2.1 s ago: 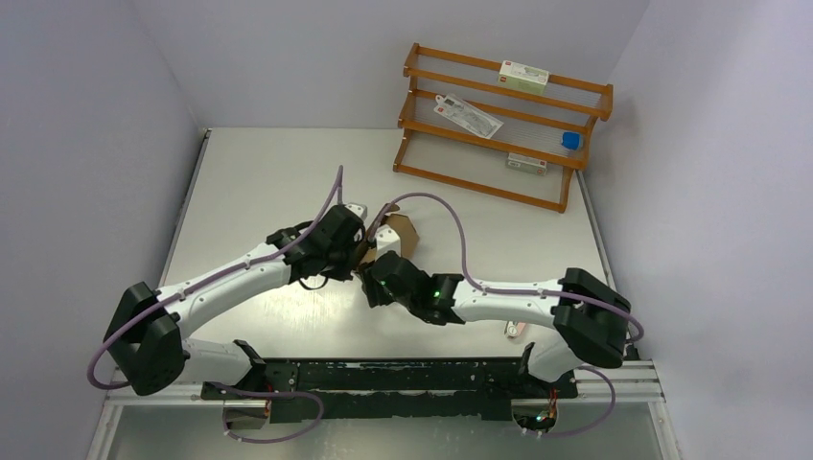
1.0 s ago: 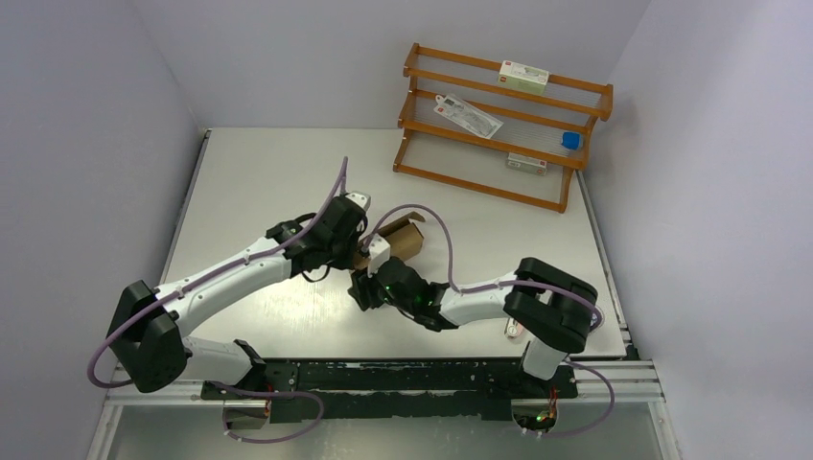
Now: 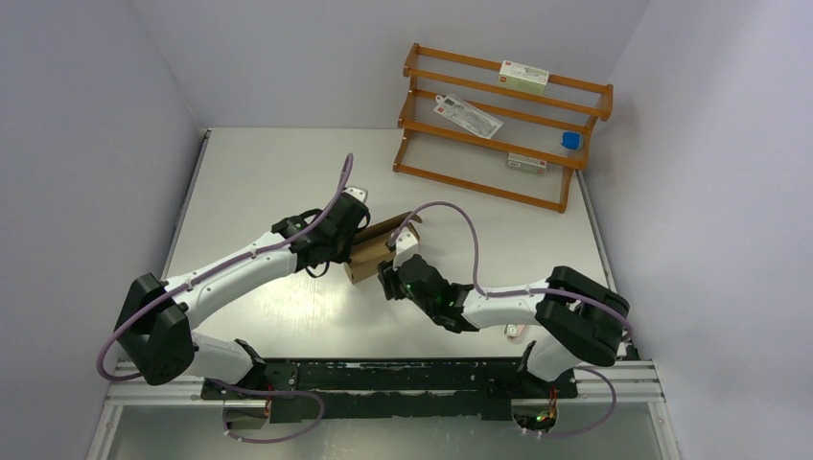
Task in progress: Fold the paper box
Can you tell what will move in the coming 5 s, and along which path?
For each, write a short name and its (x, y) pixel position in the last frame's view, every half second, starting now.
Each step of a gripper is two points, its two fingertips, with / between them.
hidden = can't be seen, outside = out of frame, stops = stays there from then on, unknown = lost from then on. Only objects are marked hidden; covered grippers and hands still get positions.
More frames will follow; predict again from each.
robot's left gripper: (340, 249)/(341, 249) (343, 251)/(343, 251) (344, 247)/(345, 247) (345, 248)/(345, 248) (346, 248)/(346, 248) (347, 248)/(347, 248) (348, 247)/(348, 248) (350, 248)/(350, 248) (349, 250)/(349, 250) (353, 253)/(353, 253) (360, 257)/(360, 257)
robot's right gripper: (379, 274)/(394, 266) (366, 259)/(377, 252) (384, 245)/(407, 232) (411, 204)/(428, 189) (407, 205)/(417, 191) (402, 201)/(408, 190) (406, 199)/(406, 199) (413, 205)/(413, 205) (417, 213)/(418, 213) (436, 233)/(451, 227) (419, 274)/(430, 268)

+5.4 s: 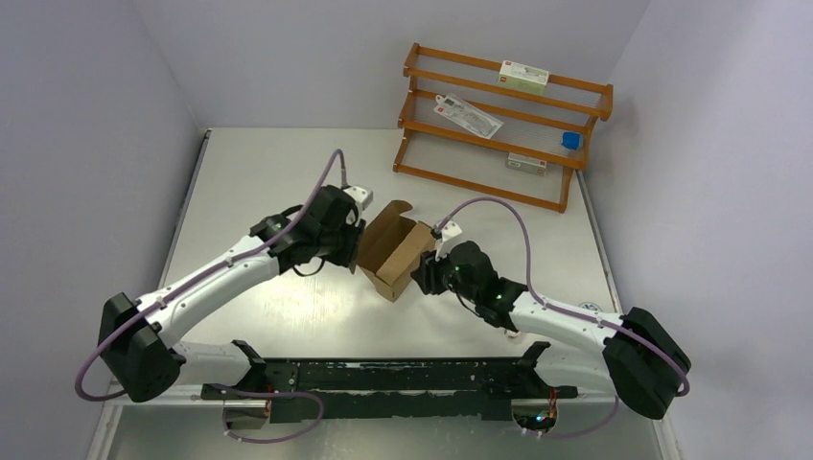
brown cardboard box: (395, 250) (380, 253) (375, 254) (369, 255) (366, 254) (370, 254) (371, 255) (370, 254) (363, 264) stops
robot's left gripper: (346, 250)/(356, 255) (319, 223)/(332, 224) (319, 245)/(331, 243) (325, 253)/(337, 250) (331, 257)/(342, 254) (345, 256)/(350, 254) (350, 253)/(350, 253) (347, 247)/(347, 247) (364, 242)/(364, 242) (332, 245)/(342, 244) (336, 263)/(346, 260)
robot's right gripper: (412, 272)/(423, 267) (419, 273)/(430, 268) (392, 245)/(405, 239) (368, 257)/(380, 250) (369, 256)/(381, 248) (372, 258)/(383, 249) (374, 261)/(385, 253) (373, 262)/(384, 255) (368, 269)/(379, 263) stops

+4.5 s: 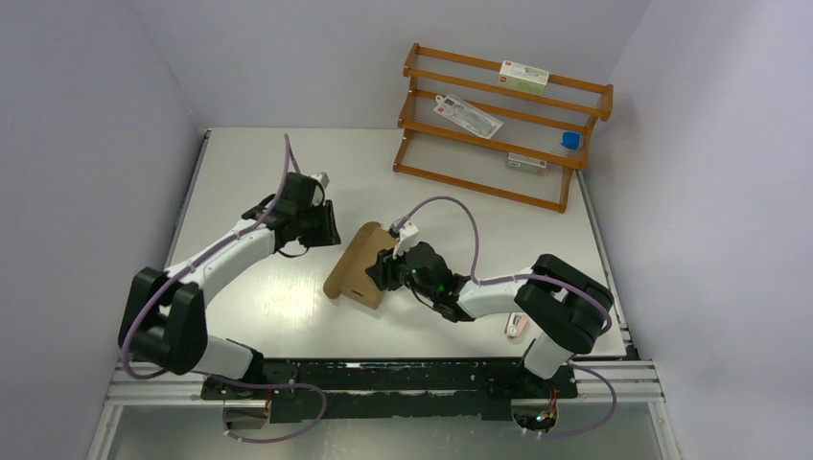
brown cardboard box: (363, 266) (366, 264) (368, 264) (372, 266) (377, 268) (380, 269) (381, 269) (380, 267) (382, 266) (385, 263) (382, 258)
robot's left gripper: (331, 242)/(341, 241) (335, 262)/(345, 259) (343, 263)/(352, 259) (349, 263)/(353, 261) (353, 265)/(356, 264) (349, 267)/(354, 265) (344, 269)/(354, 265) (346, 267)/(357, 263) (352, 268)/(361, 265) (366, 256)/(368, 255) (364, 247)/(365, 247)
robot's right gripper: (368, 269)/(379, 263) (371, 269)/(383, 262) (372, 269)/(384, 262) (375, 271)/(386, 263) (379, 274)/(391, 265) (396, 255)/(420, 249) (395, 263)/(419, 270) (400, 264)/(413, 271) (403, 265)/(412, 271) (401, 262)/(408, 267) (393, 257)/(402, 263)

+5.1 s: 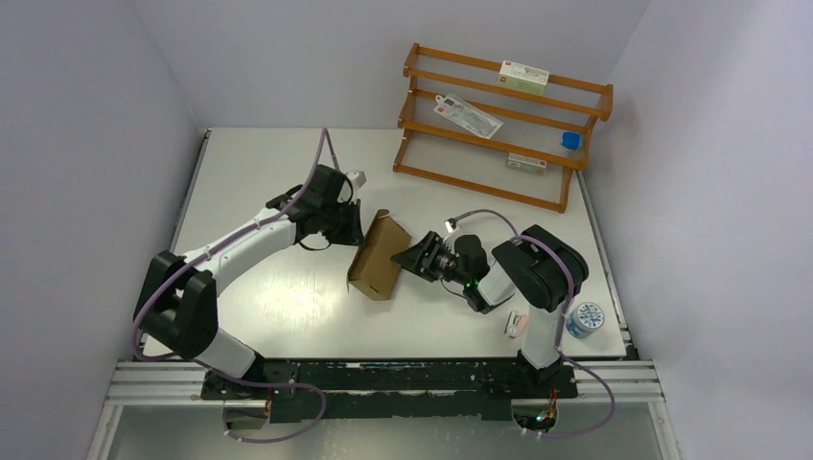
robot's left gripper: (365, 243)/(365, 243) (370, 239)/(370, 240) (385, 240)/(385, 240) (375, 235)/(378, 236) (364, 222)/(376, 227) (319, 235)/(342, 238) (312, 261)/(335, 263) (320, 261)/(342, 262) (325, 266)/(342, 267) (335, 270)/(349, 271) (341, 271)/(349, 272)
robot's right gripper: (393, 257)/(402, 264) (393, 262)/(404, 268) (380, 275)/(393, 279) (366, 277)/(381, 278) (381, 258)/(409, 251) (405, 226)/(435, 213) (413, 221)/(431, 205) (408, 209)/(416, 192) (406, 209)/(409, 200) (408, 208)/(409, 205) (405, 207)/(408, 199)

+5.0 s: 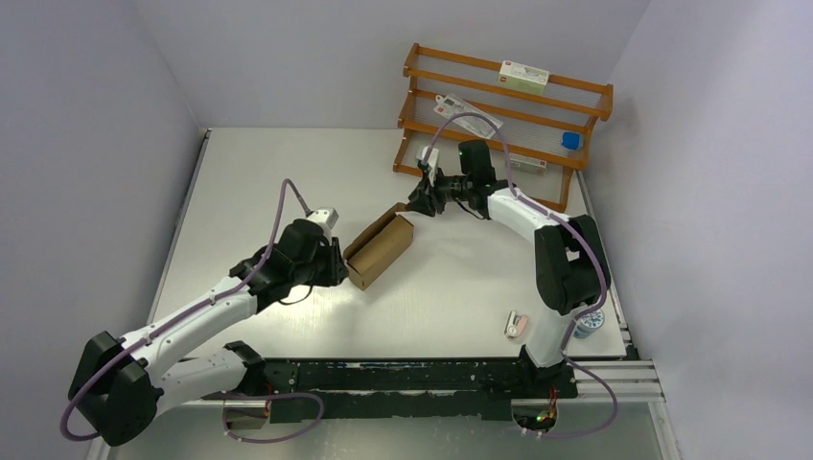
robot's left gripper: (342, 271)/(348, 272) (348, 269)/(349, 269) (350, 266)/(351, 266) (356, 269)/(357, 269) (357, 268)/(358, 268) (342, 258)/(360, 259) (315, 211)/(337, 209) (355, 236)/(370, 235) (380, 235)/(392, 237) (386, 243)/(395, 246) (391, 237)/(401, 243)
robot's right gripper: (405, 207)/(407, 199) (401, 213)/(402, 209) (404, 217)/(404, 215) (399, 216)/(400, 215) (400, 220)/(404, 215) (413, 213)/(425, 205) (426, 229)/(440, 225) (412, 247)/(425, 243) (391, 260)/(403, 255) (386, 268)/(398, 263) (373, 269)/(387, 265)

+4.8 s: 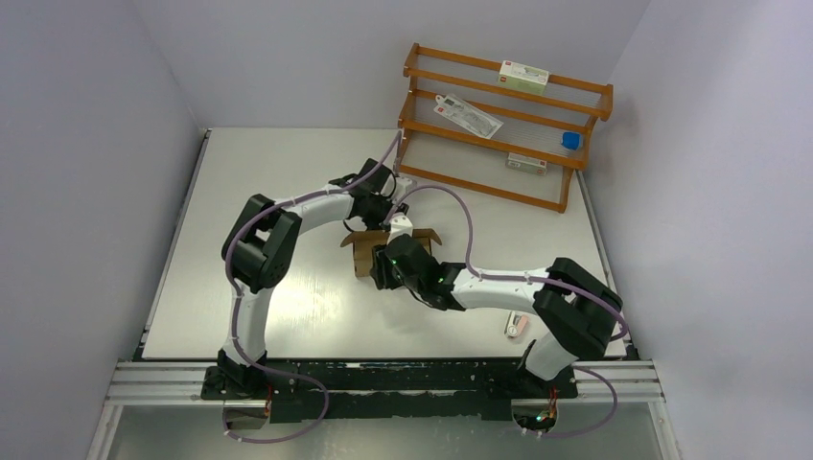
robot's left gripper: (394, 240)/(402, 245) (373, 223)/(388, 231) (327, 171)/(350, 174) (312, 229)/(334, 232) (324, 241)/(343, 245) (343, 252)/(357, 256) (350, 256)/(360, 258) (356, 257)/(364, 258) stops
robot's right gripper: (372, 270)/(385, 265) (378, 265)/(395, 259) (412, 235)/(431, 224) (439, 224)/(455, 214) (430, 231)/(440, 222) (432, 231)/(438, 226) (431, 232)/(436, 228) (430, 232)/(434, 229) (428, 234)/(432, 231) stops

